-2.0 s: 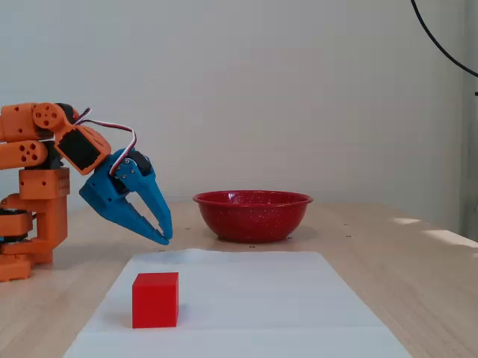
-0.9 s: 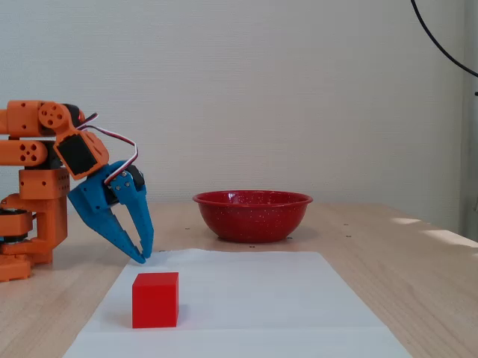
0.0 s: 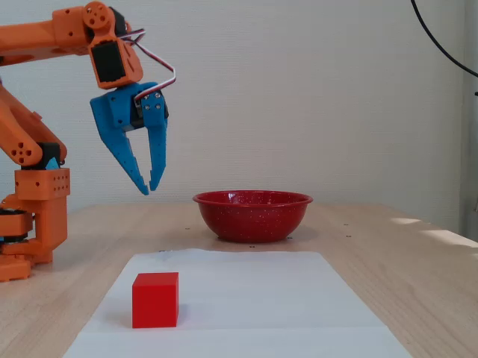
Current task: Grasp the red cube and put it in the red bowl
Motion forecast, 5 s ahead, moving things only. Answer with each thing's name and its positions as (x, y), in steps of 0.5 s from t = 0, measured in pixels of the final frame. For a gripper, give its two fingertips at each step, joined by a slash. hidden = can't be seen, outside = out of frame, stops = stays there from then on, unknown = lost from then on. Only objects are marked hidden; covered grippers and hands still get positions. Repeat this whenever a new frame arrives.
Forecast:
blue robot gripper: (146, 194)/(152, 189) (144, 195)/(152, 192) (142, 206)/(161, 206) (133, 222)/(192, 218) (113, 245)/(232, 223) (111, 268)/(252, 236) (106, 296)/(247, 265) (111, 315)/(253, 280) (111, 318)/(248, 290) (112, 319)/(227, 307) (126, 318)/(209, 314)

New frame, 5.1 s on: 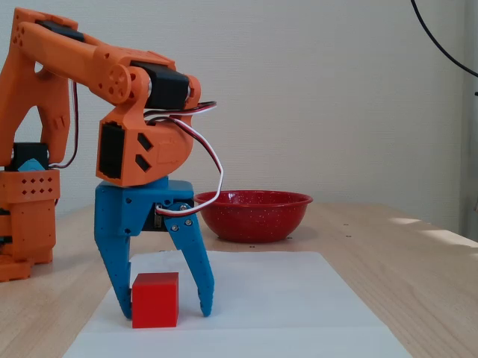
red cube: (155, 300) (167, 267) (178, 233) (213, 196) (246, 155) (237, 139) hidden hidden hidden hidden hidden
blue robot gripper: (129, 318)/(206, 315) (141, 282)/(206, 283) (153, 247)/(207, 251) (191, 210)/(236, 213) (228, 171)/(266, 164) (224, 153)/(253, 141) (220, 150)/(244, 139) (224, 161)/(246, 152) (225, 160)/(243, 153) (223, 143)/(233, 136) (220, 145)/(224, 139)

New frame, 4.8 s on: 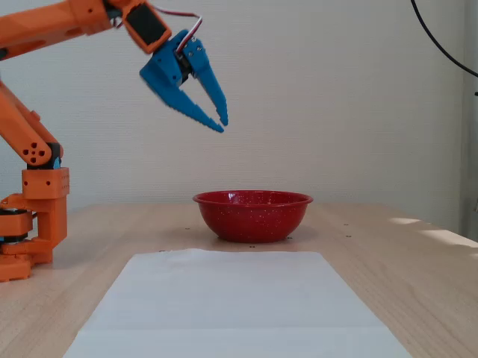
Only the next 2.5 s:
blue robot gripper: (222, 131)/(226, 125) (217, 174)/(220, 166) (205, 201)/(206, 194) (177, 233)/(180, 227) (167, 242)/(170, 237) (167, 242)/(170, 237)

